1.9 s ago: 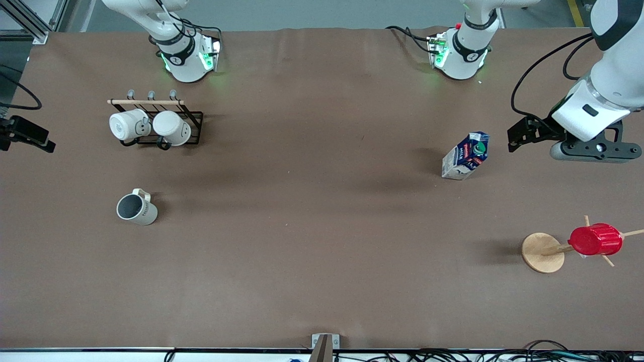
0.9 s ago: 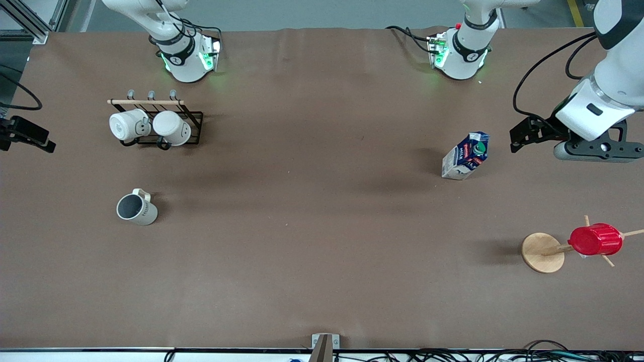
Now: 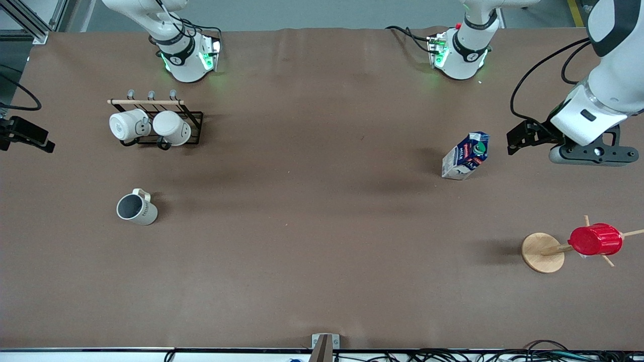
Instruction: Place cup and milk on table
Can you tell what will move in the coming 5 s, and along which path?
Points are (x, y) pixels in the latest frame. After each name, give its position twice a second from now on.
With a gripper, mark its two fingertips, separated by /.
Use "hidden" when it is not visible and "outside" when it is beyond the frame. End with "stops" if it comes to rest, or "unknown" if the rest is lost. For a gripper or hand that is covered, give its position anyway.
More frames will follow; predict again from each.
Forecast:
grey mug: (137, 207) (137, 207) (137, 207) (137, 207) (137, 207) (137, 207) (139, 212) (175, 211) (243, 195) (304, 178) (320, 174)
blue and white milk carton: (465, 156) (465, 156) (465, 156) (465, 156) (465, 156) (465, 158) (466, 164) (473, 178) (476, 189) (468, 195) (433, 190)
robot's left gripper: (511, 152)/(551, 154) (494, 158)/(530, 159) (478, 154)/(510, 155) (471, 147)/(500, 148) (468, 141)/(496, 143) (472, 143)/(489, 144) (477, 148)/(487, 149) (485, 160)/(495, 160) (496, 171)/(507, 171) (483, 178)/(494, 179) (447, 173)/(459, 174)
robot's right gripper: (10, 147)/(51, 149) (8, 146)/(49, 149) (39, 167)/(77, 169) (86, 200)/(116, 200) (104, 209)/(131, 209) (115, 213)/(132, 213) (123, 217)/(124, 217) (158, 219)/(159, 219) (233, 202)/(234, 202) (295, 178)/(296, 178) (308, 174)/(309, 174)

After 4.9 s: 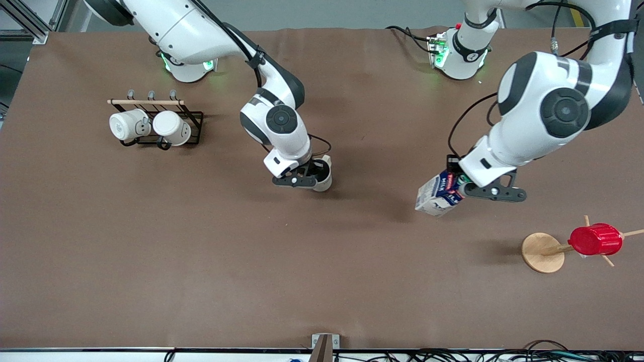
blue and white milk carton: (442, 192) (392, 181) hidden hidden hidden hidden (351, 173) stops
robot's left gripper: (454, 174)/(465, 175) (397, 166)/(408, 167) (367, 165)/(378, 165) (357, 165)/(368, 165) (352, 164)/(362, 164) (344, 163)/(370, 164) (364, 167)/(396, 166) (424, 168)/(460, 167) (464, 167)/(502, 165) (492, 162)/(532, 161) (496, 151)/(538, 151)
robot's right gripper: (307, 175)/(308, 175) (304, 172)/(316, 172) (262, 175)/(291, 180) (181, 181)/(213, 189) (87, 172)/(123, 178) outside/(41, 152) outside/(38, 153) (2, 153)/(44, 153) stops

